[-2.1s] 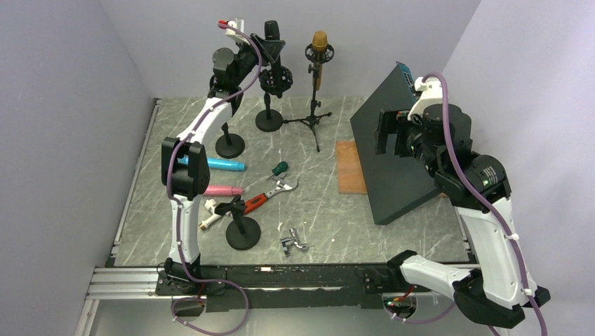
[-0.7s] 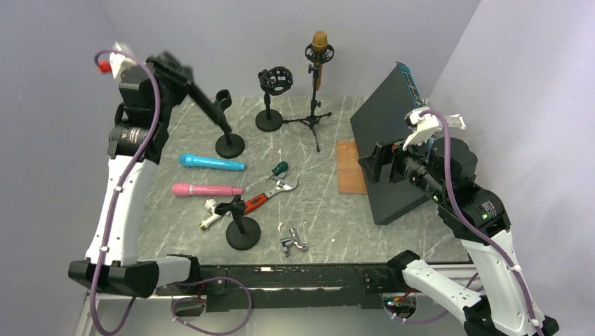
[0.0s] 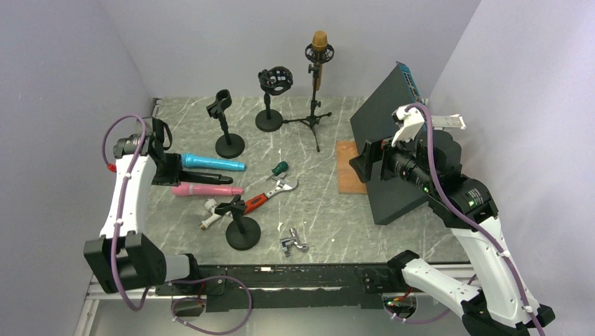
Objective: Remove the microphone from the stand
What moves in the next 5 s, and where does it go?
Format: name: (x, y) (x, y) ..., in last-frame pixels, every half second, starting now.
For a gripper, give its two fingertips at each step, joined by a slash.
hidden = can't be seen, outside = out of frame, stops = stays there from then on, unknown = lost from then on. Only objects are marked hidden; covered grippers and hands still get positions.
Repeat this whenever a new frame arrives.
robot's left gripper: (178, 183)/(180, 171) (180, 178)/(181, 168) (187, 177)/(189, 167) (188, 178)/(192, 157) (176, 121)/(184, 96) (222, 53)/(226, 39) (257, 55)/(264, 45) (255, 67)/(261, 57) (259, 76)/(266, 68) (260, 75)/(265, 70) (258, 80)/(264, 75)
robot's right gripper: (352, 160)/(380, 151) (359, 149)/(390, 143) (361, 142)/(393, 136) (362, 142)/(395, 136) (360, 149)/(392, 143) (364, 147)/(397, 142) (368, 142)/(403, 137) stops

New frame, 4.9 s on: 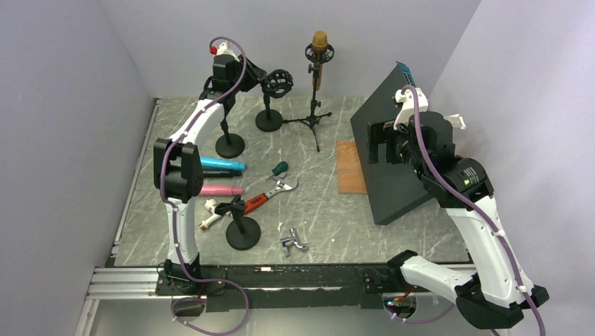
gold microphone: (318, 60) (318, 60) (318, 60) (318, 60) (318, 60) (318, 60) (318, 60) (318, 60) (318, 63) (319, 68) (319, 75)
black tripod microphone stand: (313, 97) (313, 97) (313, 97) (313, 97) (313, 97) (313, 97) (313, 97) (313, 97) (314, 101) (315, 106) (317, 114)
robot's left gripper: (258, 80)/(264, 75) (258, 82)/(266, 77) (258, 93)/(266, 88) (250, 98)/(268, 86) (244, 87)/(262, 73) (232, 127)/(250, 121) (225, 153)/(245, 151) (211, 163)/(236, 164) (202, 160)/(229, 161) (201, 160)/(229, 162) (210, 160)/(235, 160)
robot's right gripper: (369, 144)/(403, 137) (368, 144)/(402, 137) (369, 144)/(403, 137) (368, 145)/(401, 139) (357, 157)/(388, 150) (336, 139)/(364, 134) (317, 120)/(343, 117) (309, 105)/(330, 102) (310, 91)/(323, 89) (310, 95)/(312, 95) (313, 115)/(315, 115)

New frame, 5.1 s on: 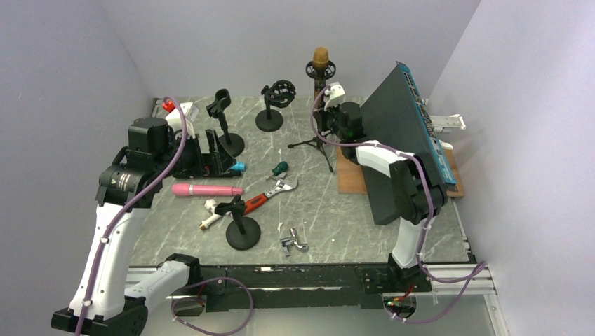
gold microphone: (320, 77) (313, 100) (315, 109) (315, 109) (315, 109) (315, 109) (315, 109) (315, 107) (315, 88) (311, 73) (286, 52)
black tripod microphone stand: (317, 116) (313, 140) (313, 147) stops
robot's left gripper: (209, 160)/(235, 160) (222, 164)/(244, 162) (227, 160)/(248, 156) (252, 136)/(271, 134) (289, 92)/(318, 96) (305, 79)/(332, 85) (309, 82)/(331, 86) (312, 83)/(327, 85) (313, 69)/(328, 71) (306, 50)/(321, 52) (283, 17)/(302, 20)
robot's right gripper: (313, 113)/(315, 112) (307, 134)/(309, 133) (301, 153)/(318, 143) (317, 153)/(340, 139) (337, 177)/(361, 167) (384, 185)/(414, 176) (397, 186)/(431, 180) (399, 185)/(433, 179) (399, 185)/(433, 179) (398, 183)/(432, 177) (383, 178)/(415, 169)

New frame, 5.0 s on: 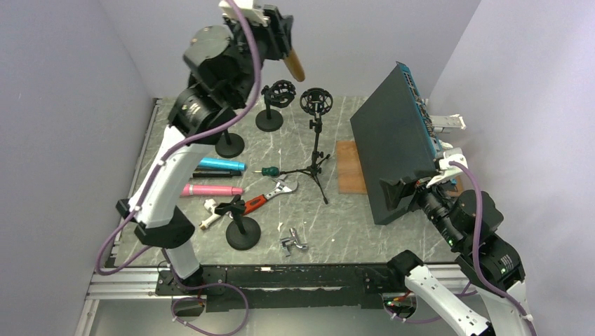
gold microphone: (285, 51) (209, 107) (190, 153) (201, 177) (205, 179) (205, 177) (205, 182) stops
robot's left gripper: (269, 13)/(288, 15) (133, 72)/(143, 60) (157, 159)/(157, 146) (172, 185)/(172, 173) (176, 186)/(177, 174) (167, 186)/(173, 161) (172, 169)/(183, 144) (221, 113)/(241, 102) (299, 108)/(327, 112) (306, 121)/(327, 126) (316, 125)/(326, 129)
robot's right gripper: (380, 178)/(412, 168) (362, 172)/(391, 160) (353, 167)/(382, 156) (359, 160)/(389, 151) (361, 157)/(393, 149) (354, 156)/(385, 148) (348, 160)/(377, 149) (332, 162)/(358, 152) (339, 163)/(366, 156) (354, 168)/(382, 164) (353, 171)/(382, 167)

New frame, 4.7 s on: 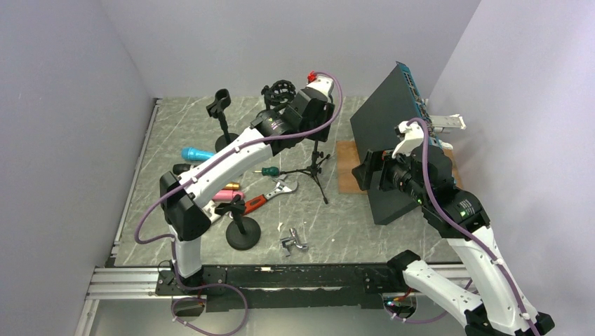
robot's left gripper: (310, 124)/(326, 129) (314, 127)/(323, 132) (307, 129)/(316, 135) (300, 125)/(322, 135) (284, 114)/(309, 122) (280, 113)/(305, 120) (277, 118)/(302, 124) (274, 119)/(299, 125) (271, 126)/(295, 131) (248, 139)/(272, 142) (250, 138)/(275, 141)
robot's right gripper: (354, 169)/(383, 165) (343, 175)/(370, 170) (325, 167)/(343, 167) (319, 162)/(330, 165) (313, 156)/(318, 159) (310, 155)/(313, 157) (310, 158)/(314, 160) (311, 159)/(313, 159) (310, 159)/(312, 157) (309, 157)/(312, 154) (313, 164)/(324, 155)

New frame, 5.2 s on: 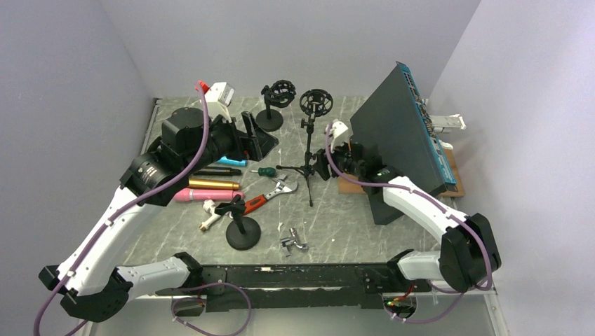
robot's right gripper: (313, 166)/(326, 156) (315, 155)/(326, 155) (311, 155)/(318, 157) (310, 154)/(313, 155) (311, 157)/(312, 158) (310, 159)/(313, 158) (310, 157)/(314, 154) (319, 157)/(322, 153) (318, 163)/(336, 147) (319, 162)/(336, 158) (314, 157)/(321, 159)

